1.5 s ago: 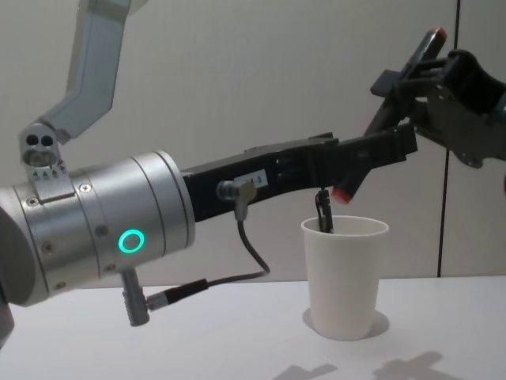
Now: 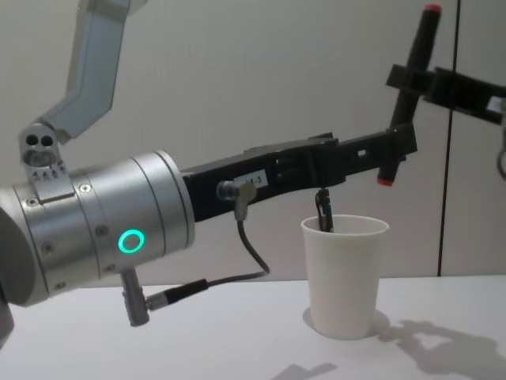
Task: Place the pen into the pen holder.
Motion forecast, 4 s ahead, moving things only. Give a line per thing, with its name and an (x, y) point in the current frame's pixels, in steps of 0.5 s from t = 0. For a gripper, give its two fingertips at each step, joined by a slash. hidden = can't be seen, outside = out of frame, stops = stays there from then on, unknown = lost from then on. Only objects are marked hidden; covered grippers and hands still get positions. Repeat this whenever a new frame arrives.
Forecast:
black marker with red ends: (409, 95) (380, 124) (359, 175) (348, 222) (340, 258) stops
left gripper: (326, 142)/(408, 139) (326, 142)/(408, 139) (326, 142)/(408, 139) (326, 142)/(408, 139) (326, 142)/(408, 139) (326, 142)/(408, 139) (294, 160)/(368, 169) (247, 164)/(321, 182) (199, 168)/(274, 194)
right gripper: (406, 80)/(395, 75) (375, 113)/(365, 108) (347, 144)/(360, 139) (332, 157)/(373, 150) (325, 158)/(387, 148) (349, 148)/(413, 139) (368, 161)/(431, 150) (397, 181)/(462, 171) (426, 202)/(493, 191)

